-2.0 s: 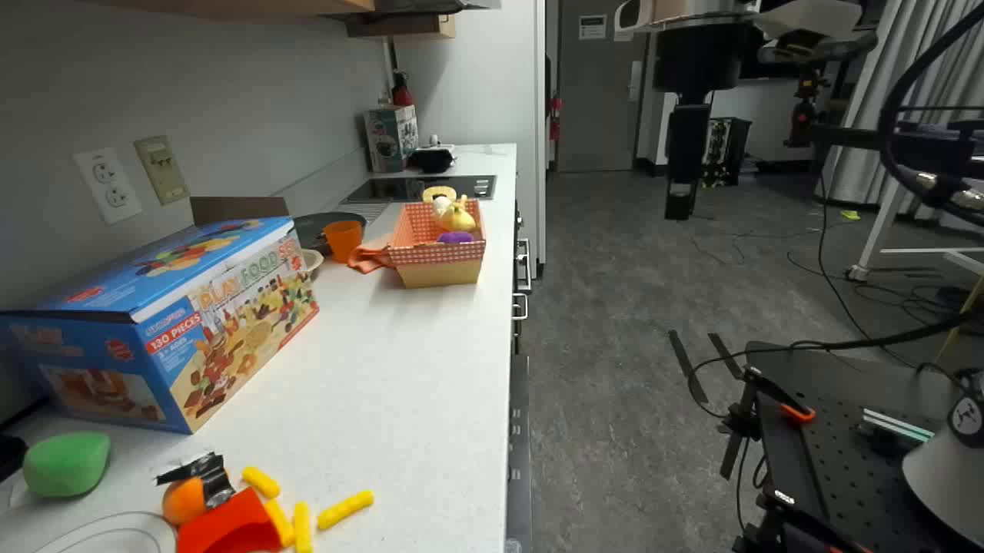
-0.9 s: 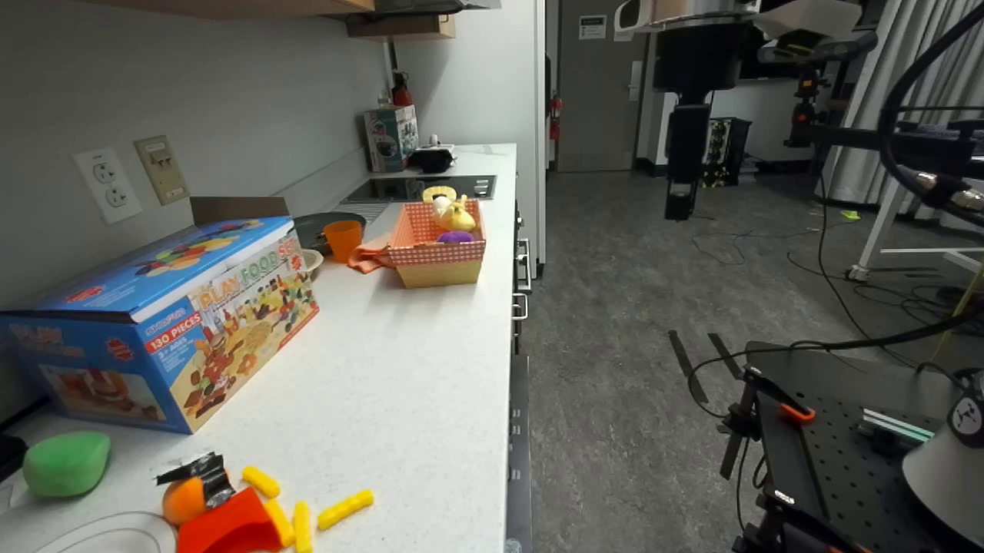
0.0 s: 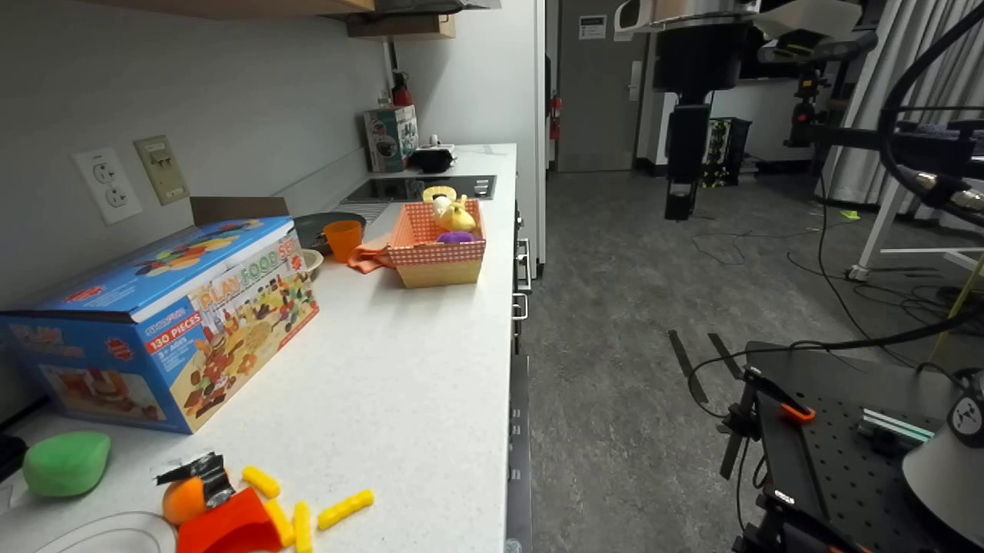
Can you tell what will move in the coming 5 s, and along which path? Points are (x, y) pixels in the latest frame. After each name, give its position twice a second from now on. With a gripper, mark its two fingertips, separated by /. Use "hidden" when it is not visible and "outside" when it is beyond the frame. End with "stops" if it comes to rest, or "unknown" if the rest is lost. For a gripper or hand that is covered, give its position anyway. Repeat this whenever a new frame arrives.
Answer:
gripper: (676, 194)/(675, 216) (676, 194)/(675, 216) (676, 194)/(675, 216) (676, 194)/(675, 216) (675, 183)/(658, 193) (662, 181)/(637, 188) (636, 200)/(599, 205) (607, 244)/(566, 249) (603, 260)/(562, 266) (607, 267)/(566, 272) (609, 295)/(570, 293)

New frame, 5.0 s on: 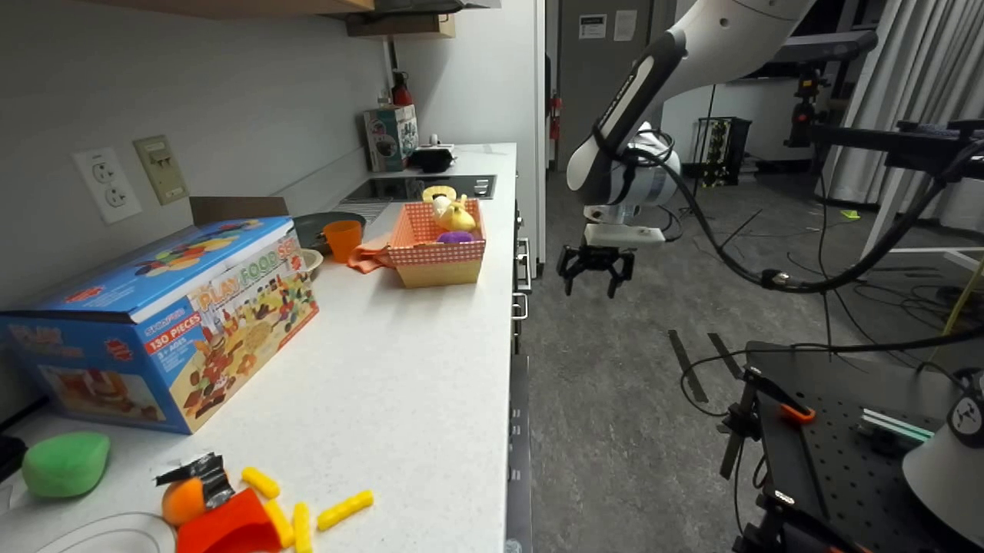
white drawer with wooden front: (515, 307) (515, 307) (515, 307) (515, 307) (515, 307) (516, 308) (523, 311) (539, 315) (553, 316) stops
gripper: (609, 295)/(570, 293) (593, 296)/(556, 290) (589, 296)/(552, 291) (567, 300)/(532, 292) (558, 304)/(524, 296) (556, 314)/(523, 306) (566, 319)/(533, 309) (606, 320)/(572, 309) (634, 314)/(600, 303) (632, 254)/(598, 244) (604, 230)/(573, 226)

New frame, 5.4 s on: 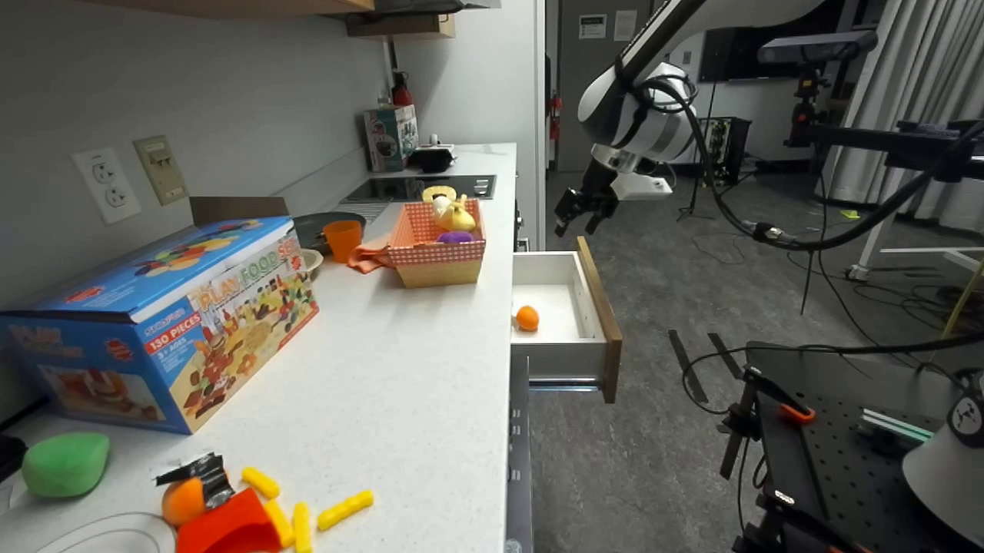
white drawer with wooden front: (558, 316) (558, 316) (558, 316) (558, 316) (564, 316) (584, 316) (603, 316) (613, 316) stops
plush pineapple: hidden hidden hidden hidden (498, 303) (520, 303) (547, 303) (559, 303) stops
small toy orange: (527, 318) (527, 318) (527, 318) (528, 318) (533, 318) (561, 318) (591, 318) (605, 318) stops
gripper: (587, 231)/(560, 234) (586, 237)/(561, 243) (566, 250)/(549, 265) (561, 269)/(548, 286) (577, 279)/(567, 297) (608, 286)/(601, 304) (639, 296)/(631, 315) (656, 291)/(651, 315) (639, 228)/(633, 254) (586, 221)/(572, 240) (555, 250)/(539, 265)

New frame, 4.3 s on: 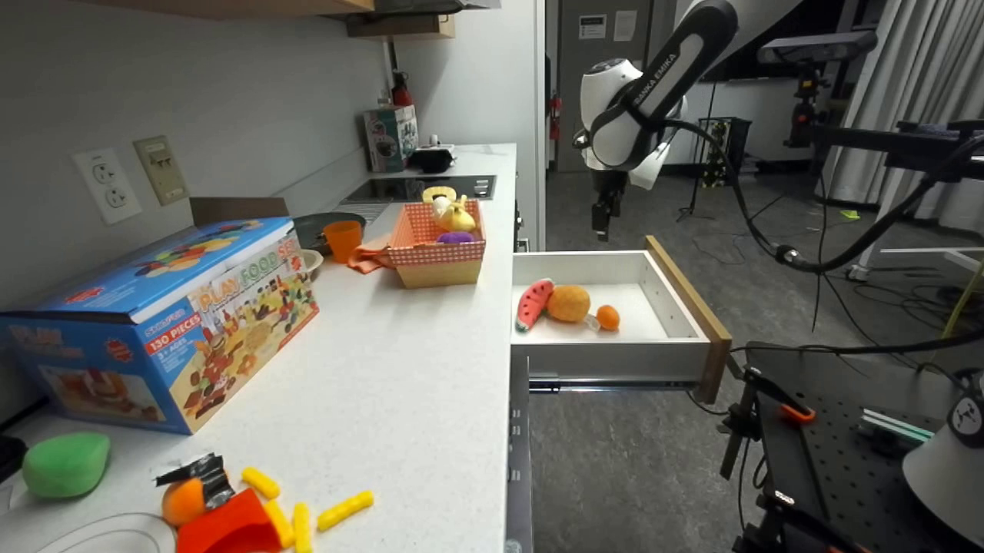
plush watermelon slice: (534, 304) (534, 304) (534, 304) (534, 304) (534, 304) (534, 303) (538, 293) (552, 255) (531, 195) (488, 167) (459, 176)
gripper: (614, 215)/(603, 238) (564, 235)/(548, 251) (554, 260)/(538, 275) (555, 267)/(539, 283) (552, 280)/(537, 295) (543, 287)/(534, 297) (543, 284)/(541, 286) (561, 245)/(559, 247) (540, 180)/(538, 182) (495, 149)/(493, 151) (455, 170)/(453, 172)

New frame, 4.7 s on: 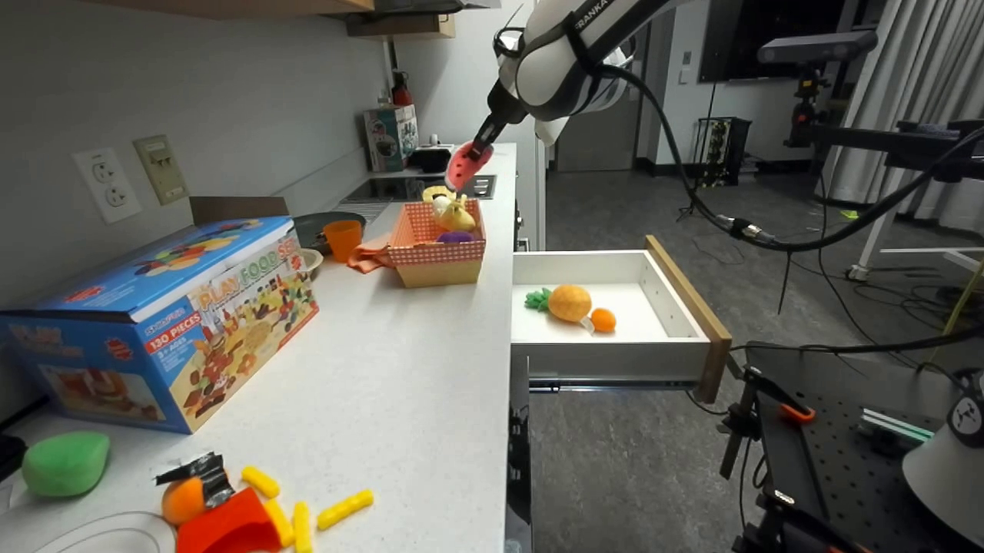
plush watermelon slice: (467, 164) (452, 187) (436, 209) (421, 230) stops
plush pineapple: (563, 303) (563, 303) (563, 303) (563, 303) (563, 303) (563, 304) (558, 303) (557, 274) (536, 203) (473, 158) (431, 178)
gripper: (474, 154)/(472, 156) (448, 179)/(444, 184) (453, 168)/(441, 185) (502, 192)/(488, 211) (551, 254)/(537, 271) (575, 284)/(561, 301) (571, 298)/(562, 308) (566, 277)/(562, 281) (550, 198)/(547, 202) (488, 148)/(485, 152) (433, 176)/(430, 180)

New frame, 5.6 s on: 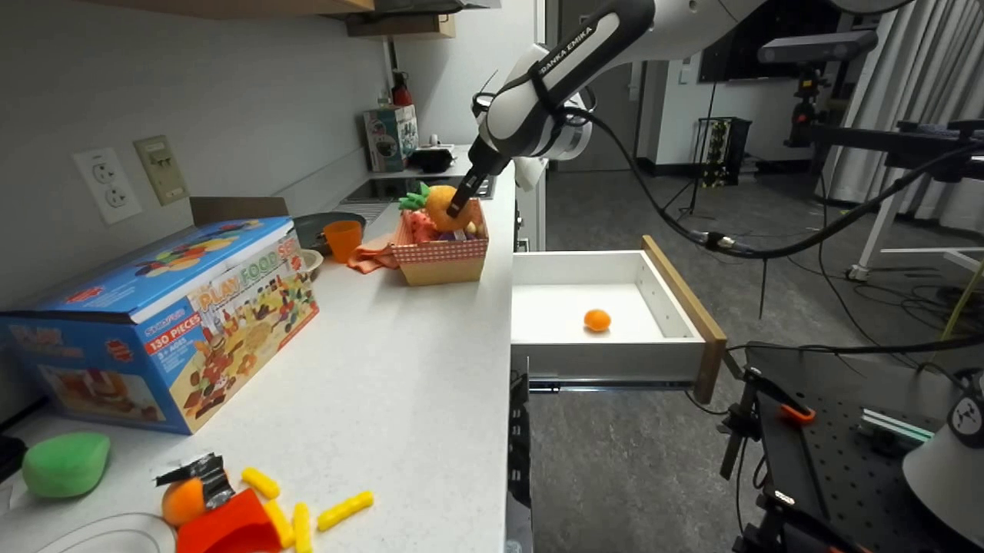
small toy orange: (597, 321) (597, 321) (597, 321) (597, 321) (597, 321) (594, 314) (579, 252) (529, 178) (457, 162) (440, 193) (436, 196)
gripper: (460, 200)/(451, 212) (493, 180)/(481, 199) (556, 241)/(546, 259) (592, 287)/(582, 304) (601, 309)/(590, 324) (594, 313)/(588, 320) (581, 258)/(578, 262) (528, 171)/(525, 175) (452, 159)/(448, 163) (435, 194)/(431, 199) (442, 188)/(432, 203)

